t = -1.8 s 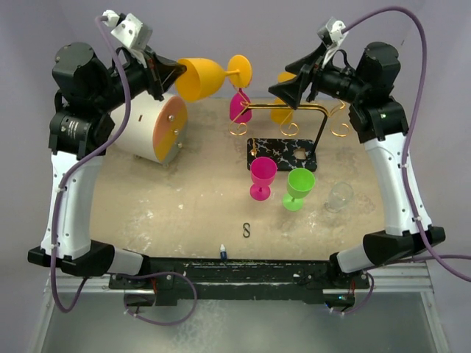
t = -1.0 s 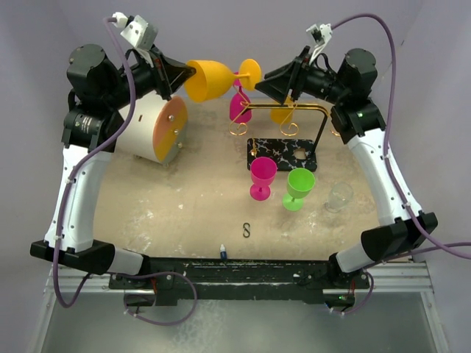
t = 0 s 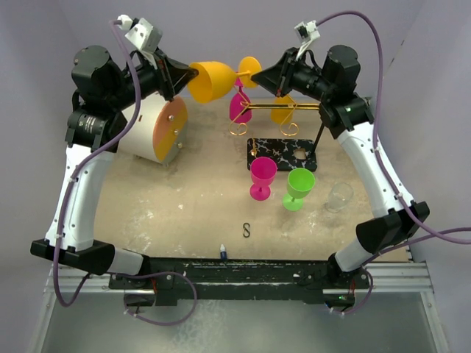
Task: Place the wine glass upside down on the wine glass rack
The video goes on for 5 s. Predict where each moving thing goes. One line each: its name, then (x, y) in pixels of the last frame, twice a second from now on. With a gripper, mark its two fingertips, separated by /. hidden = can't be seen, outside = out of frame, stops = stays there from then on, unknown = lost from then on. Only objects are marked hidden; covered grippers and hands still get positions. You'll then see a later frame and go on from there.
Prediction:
orange wine glass: (222, 79) (258, 64) (333, 51) (393, 59) (403, 78) (370, 83) (362, 80) (356, 84) (349, 91) (338, 97) (327, 103)
robot's left gripper: (196, 68)/(198, 69) (179, 67)/(200, 82) (166, 68)/(193, 87) (164, 70)/(192, 90) (163, 73)/(190, 94) (159, 72)/(187, 95) (159, 76)/(187, 100) (161, 83)/(187, 107) stops
robot's right gripper: (253, 76)/(253, 76) (291, 64)/(291, 64) (380, 51)/(380, 51) (436, 61)/(437, 61) (408, 64)/(408, 64) (375, 66)/(375, 66) (367, 63)/(367, 63) (361, 67)/(361, 67) (354, 75)/(354, 75) (343, 80)/(343, 80) (331, 85)/(331, 85)

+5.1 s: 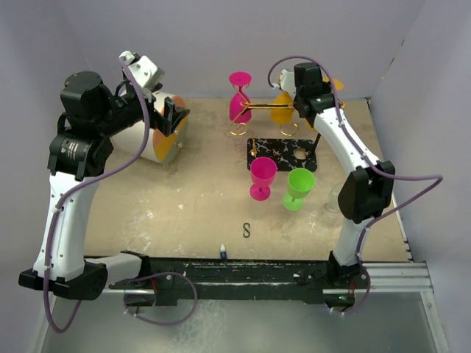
orange wine glass: (325, 104) (323, 99) (325, 95) (330, 96) (330, 101) (329, 103) (328, 101) stops
robot's left gripper: (164, 85)/(189, 109) (163, 86)/(188, 110) (162, 86)/(188, 110) (164, 86)/(188, 110) (164, 87)/(189, 111) (164, 87)/(189, 111) (164, 86)/(188, 110) (164, 86)/(188, 110) (164, 89)/(189, 112) (168, 95)/(192, 116) (166, 96)/(190, 118)
robot's right gripper: (330, 86)/(330, 86) (327, 81)/(327, 81) (330, 77)/(330, 77) (336, 78)/(336, 78) (339, 84)/(340, 84) (342, 90)/(343, 88) (348, 94)/(351, 89) (358, 102)/(364, 94) (380, 107)/(395, 97) (376, 165)/(403, 158) (347, 185)/(370, 177)

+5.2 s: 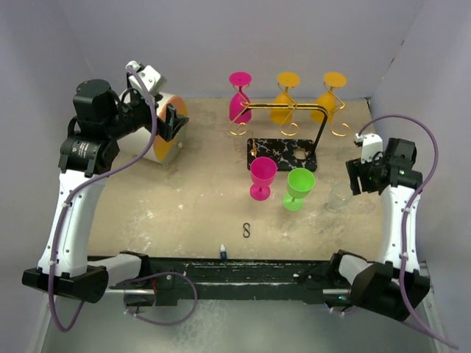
clear wine glass: (339, 197) (339, 197) (340, 197) (341, 195) (354, 179) (372, 151) (355, 118) (337, 86) (295, 88) (271, 90) (260, 93)
robot's left gripper: (164, 96)/(188, 117) (164, 98)/(187, 118) (163, 99)/(186, 119) (162, 99)/(186, 119) (160, 100)/(184, 119) (151, 98)/(177, 116) (161, 98)/(184, 117) (169, 96)/(191, 112) (183, 81)/(202, 93) (225, 88)/(238, 97) (235, 91)/(241, 93)
robot's right gripper: (351, 187)/(371, 181) (349, 190)/(361, 186) (347, 190)/(354, 188) (349, 188)/(351, 188) (363, 173)/(364, 172) (387, 145)/(388, 145) (393, 106)/(394, 106) (351, 76)/(351, 76) (310, 77)/(311, 76) (280, 81)/(280, 80) (273, 84)/(273, 83)

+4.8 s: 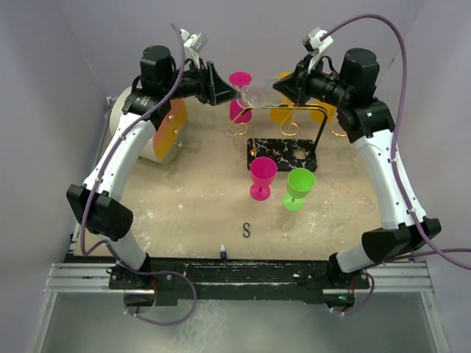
clear wine glass: (261, 93) (260, 93) (260, 90) (259, 91) (257, 94) (252, 96) (241, 95) (252, 109) (265, 136) (259, 140) (256, 138)
robot's left gripper: (232, 90)/(240, 94) (240, 95)/(245, 97) (241, 99)/(244, 100) (242, 98)/(245, 98) (243, 98)/(243, 98) (235, 97)/(235, 97) (220, 93)/(220, 93) (233, 92)/(233, 92) (257, 114)/(257, 114) (251, 118)/(251, 118) (249, 117)/(249, 118)
robot's right gripper: (274, 84)/(275, 83) (273, 82)/(273, 82) (273, 80)/(274, 80) (271, 81)/(272, 81) (271, 82)/(272, 81) (269, 88)/(278, 79) (292, 84)/(315, 65) (310, 84)/(336, 68) (316, 87)/(342, 71) stops

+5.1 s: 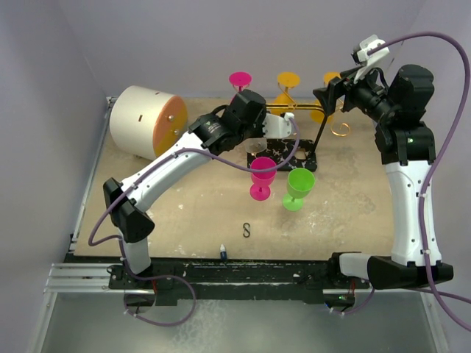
clear wine glass: (255, 138) (254, 140) (252, 138) (245, 134) (239, 136) (237, 141) (237, 147) (238, 147) (240, 147) stops
robot's left gripper: (248, 117)/(248, 117) (245, 119)/(245, 119) (244, 118)/(244, 118) (238, 116)/(238, 116) (232, 119)/(232, 119) (230, 126)/(230, 126) (234, 130)/(234, 130) (236, 129)/(236, 129) (239, 129)/(239, 129) (242, 127)/(242, 127) (243, 126)/(242, 129)

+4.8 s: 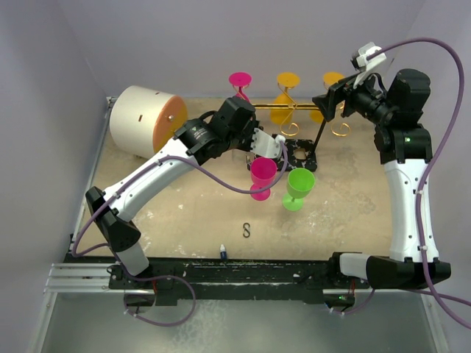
robot's left gripper: (242, 126)/(242, 128) (244, 126)/(243, 132) (245, 124)/(244, 133) (246, 124)/(245, 134) (247, 122)/(247, 133) (248, 121)/(249, 135) (248, 118)/(249, 137) (248, 116)/(249, 139) (248, 118)/(249, 144) (245, 121)/(248, 154) (204, 97)/(218, 130)
robot's right gripper: (314, 97)/(338, 81) (314, 97)/(338, 81) (315, 98)/(339, 82) (315, 98)/(340, 82) (317, 98)/(341, 82) (316, 99)/(341, 83) (317, 99)/(341, 83) (317, 99)/(341, 83) (317, 99)/(341, 83) (314, 123)/(333, 102) (300, 183)/(308, 163)

